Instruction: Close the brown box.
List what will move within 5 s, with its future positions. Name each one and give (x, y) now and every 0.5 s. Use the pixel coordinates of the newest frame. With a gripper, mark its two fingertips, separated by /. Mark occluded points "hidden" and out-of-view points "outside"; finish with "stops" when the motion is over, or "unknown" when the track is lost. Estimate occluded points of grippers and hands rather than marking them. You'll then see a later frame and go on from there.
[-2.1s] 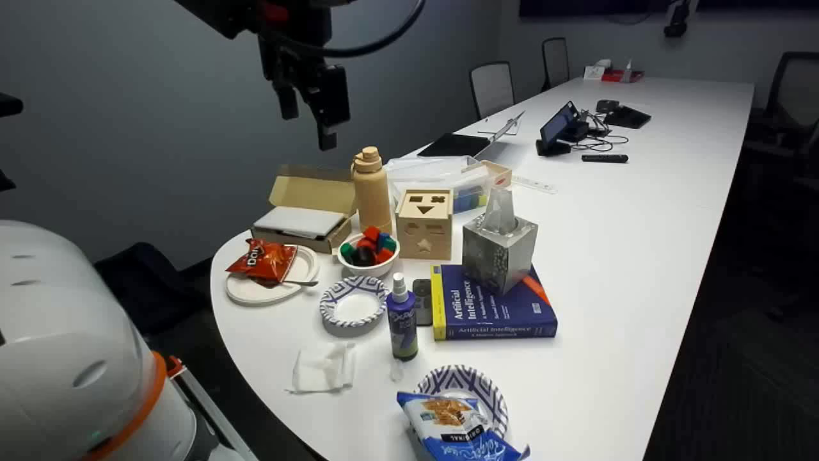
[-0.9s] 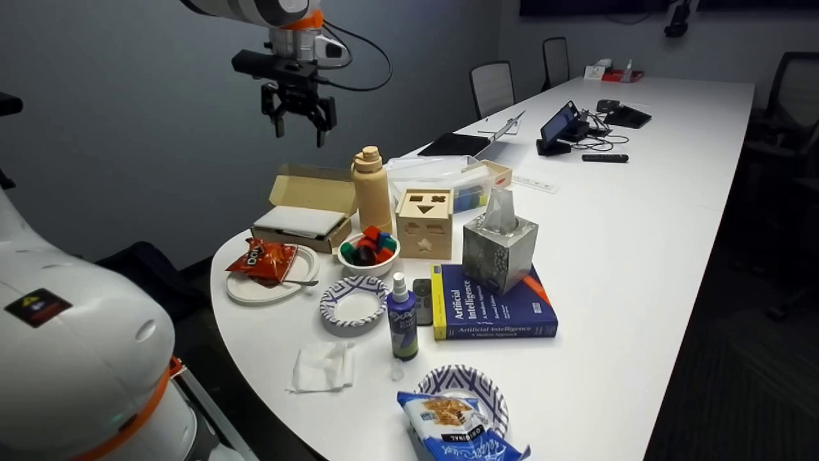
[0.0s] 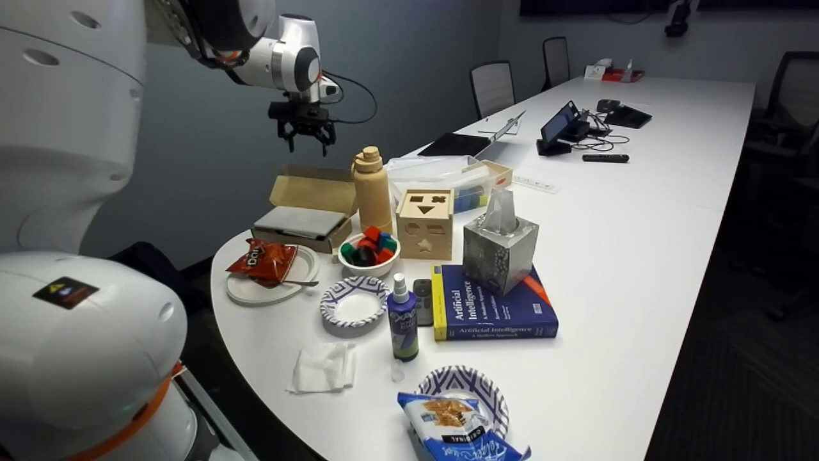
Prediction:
gripper: (325, 155)/(295, 151) (328, 160)/(300, 157) (331, 160)/(302, 156) (332, 159)/(302, 157) (332, 153)/(305, 155) (337, 168)/(312, 169) (338, 167)/(312, 168) (330, 167)/(305, 163) (323, 180)/(298, 172) (318, 179)/(292, 171) (311, 181)/(284, 173)

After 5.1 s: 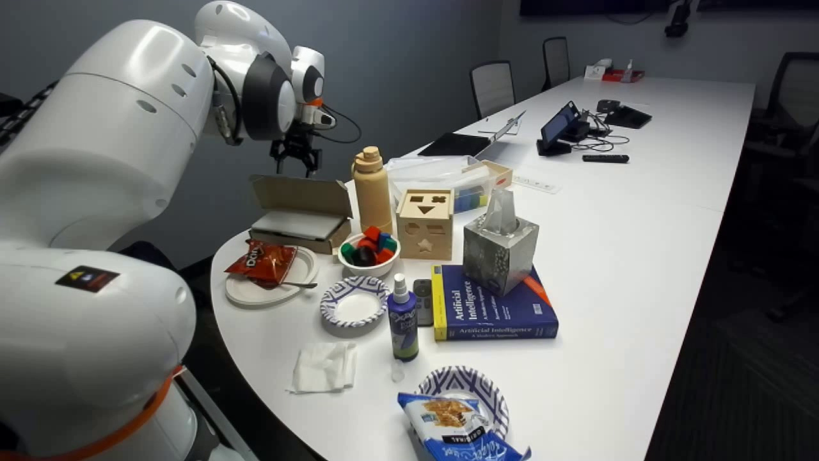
brown cardboard box: (302, 214) (301, 217) (300, 218) (299, 222) (299, 226) (299, 232) stops
gripper: (309, 182)/(283, 174) (302, 186)/(278, 178) (292, 187)/(272, 180) (288, 196)/(271, 191) (286, 203)/(271, 199) (290, 214)/(276, 213) (298, 219)/(284, 221) (305, 225)/(290, 227) (306, 227)/(290, 229) stops

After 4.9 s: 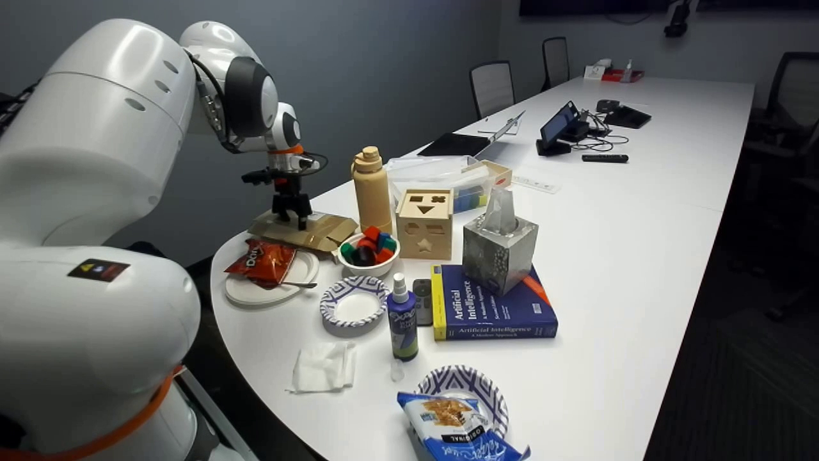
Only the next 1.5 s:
gripper: (305, 231)/(288, 230) (305, 231)/(289, 228) (312, 216)/(295, 212) (316, 180)/(298, 176)

